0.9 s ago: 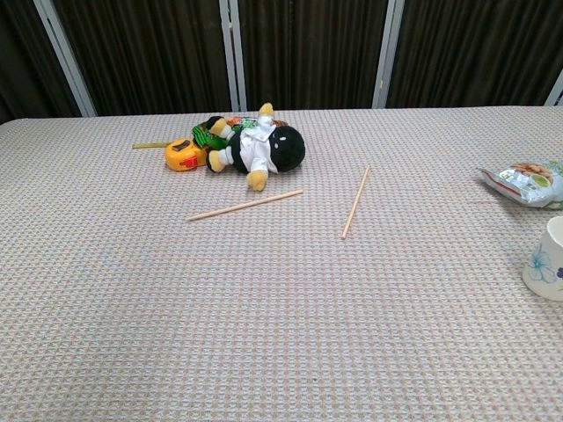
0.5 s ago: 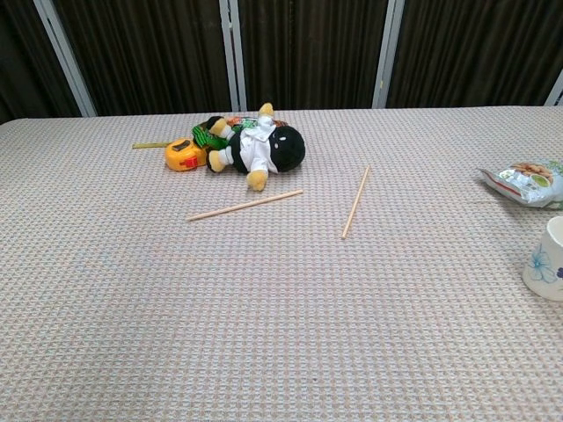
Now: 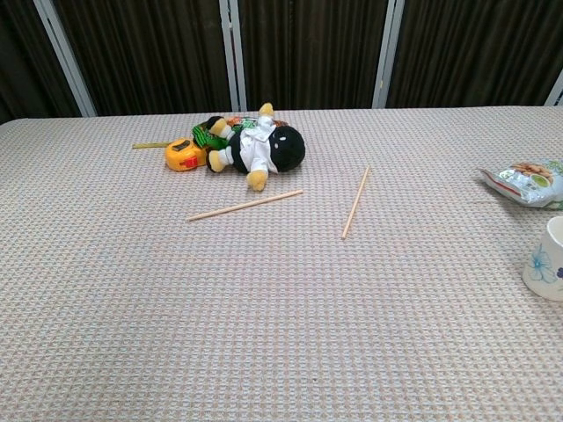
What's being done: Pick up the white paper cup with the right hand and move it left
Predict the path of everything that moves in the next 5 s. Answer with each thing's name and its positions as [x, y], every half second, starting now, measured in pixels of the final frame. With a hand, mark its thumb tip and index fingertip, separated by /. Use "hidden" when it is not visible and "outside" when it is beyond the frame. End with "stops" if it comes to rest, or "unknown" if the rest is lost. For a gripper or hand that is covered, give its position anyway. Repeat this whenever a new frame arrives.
white paper cup with flower print: [559, 258] [559, 258] [559, 257] [545, 252] [512, 244] [503, 235] [511, 232] [511, 231] [508, 224] [481, 233] [467, 243]
right robot hand: outside [561, 251]/[561, 180] [561, 262]/[547, 203] [555, 263]/[533, 214] [523, 256]/[506, 212] [520, 251]/[493, 185] [522, 258]/[487, 188] [504, 262]/[478, 215] [493, 253]/[478, 210] [467, 246]/[465, 206] [459, 244]/[462, 199]

